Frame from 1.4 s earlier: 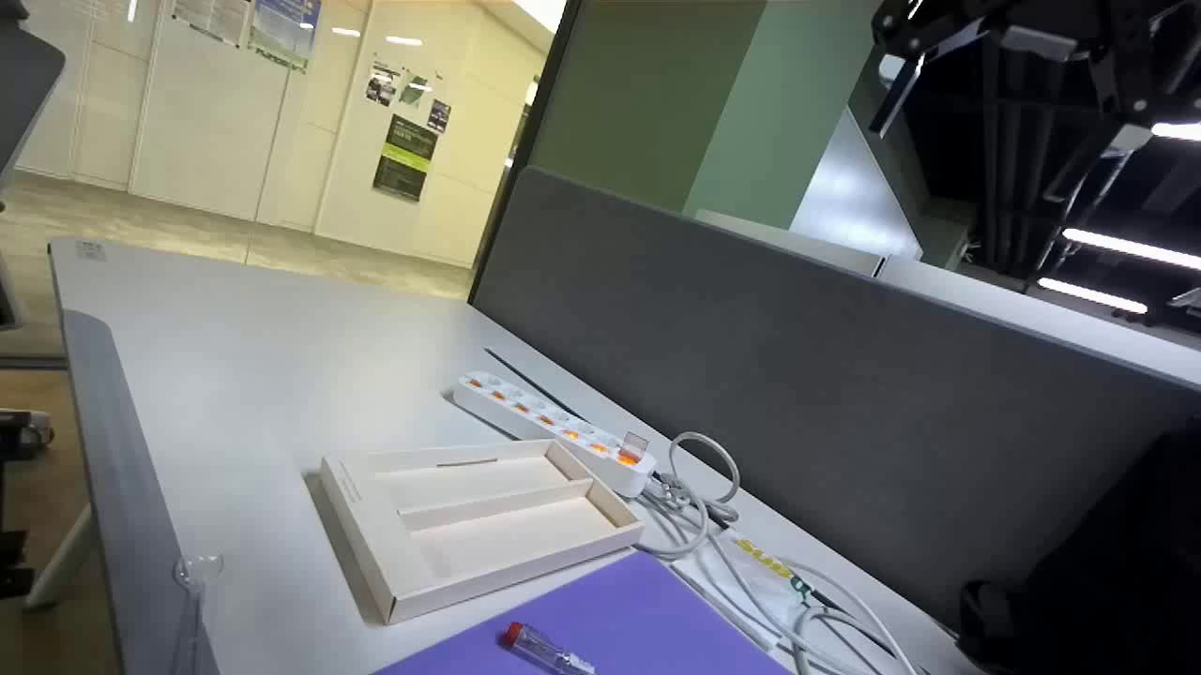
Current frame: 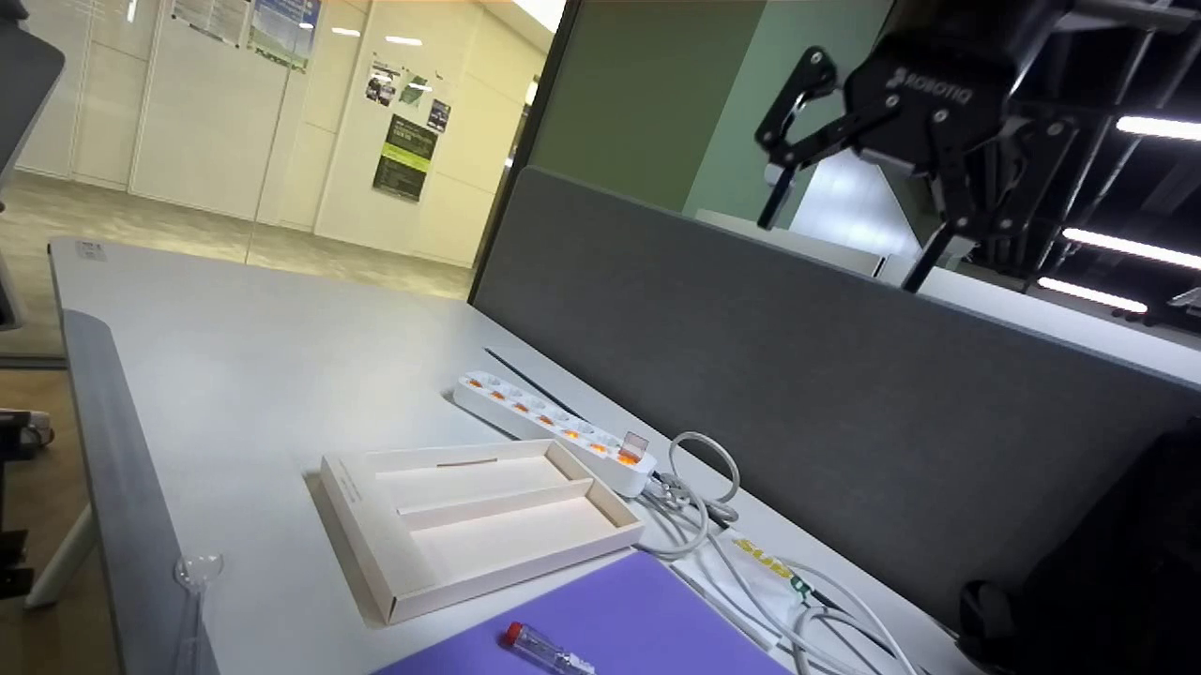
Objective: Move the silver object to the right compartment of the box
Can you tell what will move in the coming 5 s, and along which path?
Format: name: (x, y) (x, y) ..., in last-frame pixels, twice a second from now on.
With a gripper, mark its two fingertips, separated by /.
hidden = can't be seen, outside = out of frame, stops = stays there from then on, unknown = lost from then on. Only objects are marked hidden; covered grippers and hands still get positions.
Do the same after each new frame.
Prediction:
gripper: (907, 288)/(775, 232) (742, 400)/(635, 341) (640, 545)/(528, 470) (656, 556)/(546, 485) (687, 613)/(590, 540) outside/(572, 603) outside/(492, 583) (505, 655)/(497, 553) outside/(527, 574) outside/(538, 595) outside/(549, 642)

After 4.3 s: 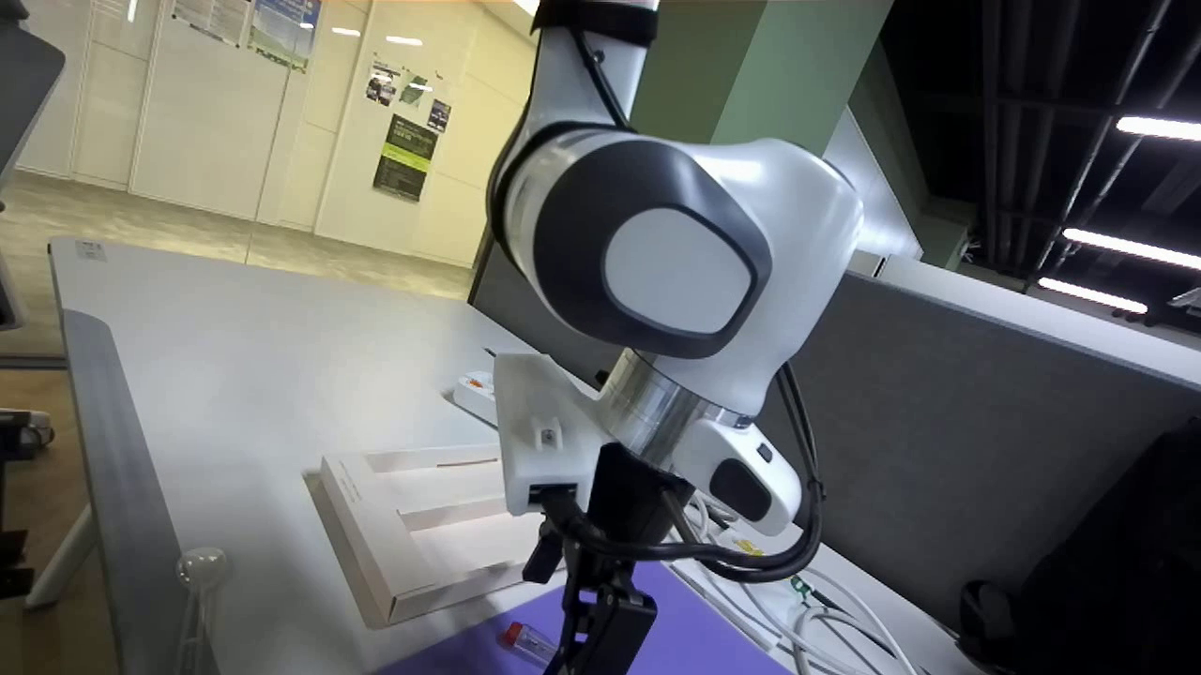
silver screwdriver with red cap: (561, 660) (561, 660) (569, 667) (577, 673) (578, 671) (578, 671) (576, 663) (573, 654) (539, 611) (498, 560) (456, 508)
gripper: outside/(534, 585) outside/(544, 624) outside/(556, 653) outside/(568, 658) outside/(585, 631) outside/(592, 662) outside outside/(585, 672) (554, 536)/(548, 522) (511, 484)/(504, 473) (472, 520)/(464, 507)

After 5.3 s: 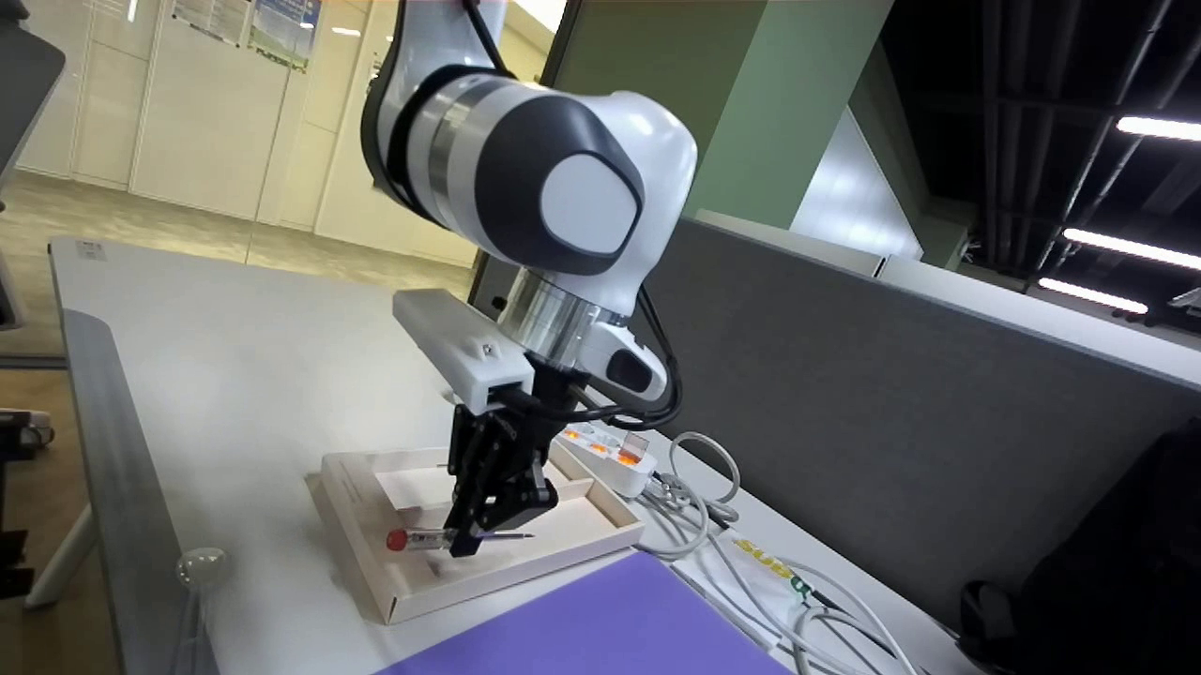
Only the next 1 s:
silver screwdriver with red cap: (447, 538) (443, 561) (469, 572)
gripper: (463, 548)/(455, 535) (461, 573)/(453, 559) (477, 588)/(452, 542)

